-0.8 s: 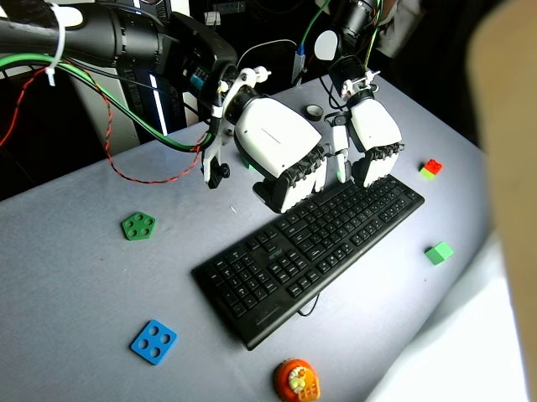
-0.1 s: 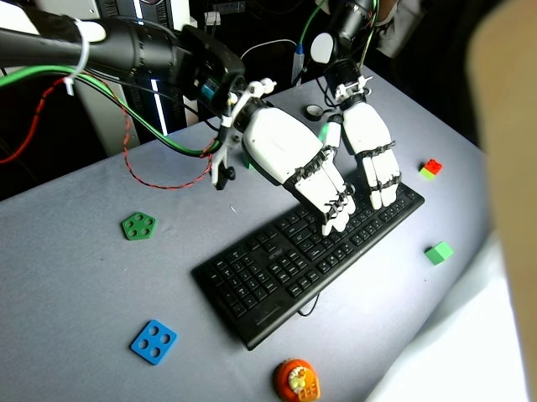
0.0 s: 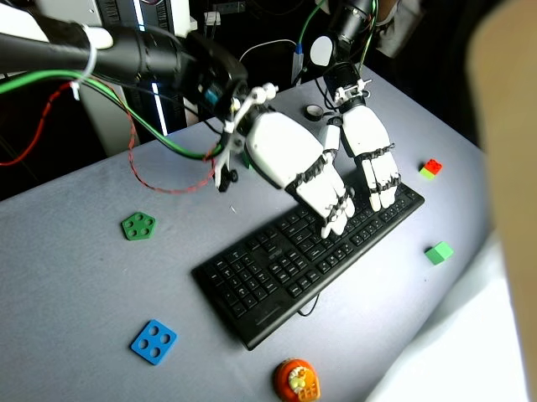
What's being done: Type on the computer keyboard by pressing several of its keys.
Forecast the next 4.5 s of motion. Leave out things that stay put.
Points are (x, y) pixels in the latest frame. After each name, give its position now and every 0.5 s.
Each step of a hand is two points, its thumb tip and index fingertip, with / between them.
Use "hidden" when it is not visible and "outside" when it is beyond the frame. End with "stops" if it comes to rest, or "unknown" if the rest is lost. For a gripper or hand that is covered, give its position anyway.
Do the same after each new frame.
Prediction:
left white robot hand: (313, 188)/(351, 214) (317, 205)/(343, 229) (324, 204)/(348, 227) (326, 203)/(349, 225) (324, 201)/(352, 222) (317, 193)/(354, 212) (305, 186)/(342, 209) (301, 187)/(340, 213) (300, 185)/(339, 210) (299, 180)/(339, 205)
right white robot hand: (326, 169)/(376, 209) (322, 182)/(369, 212) (328, 180)/(363, 209) (332, 179)/(361, 207) (334, 181)/(365, 206) (346, 183)/(387, 208) (343, 188)/(386, 213) (346, 190)/(399, 209) (340, 185)/(395, 209) (353, 173)/(410, 199)

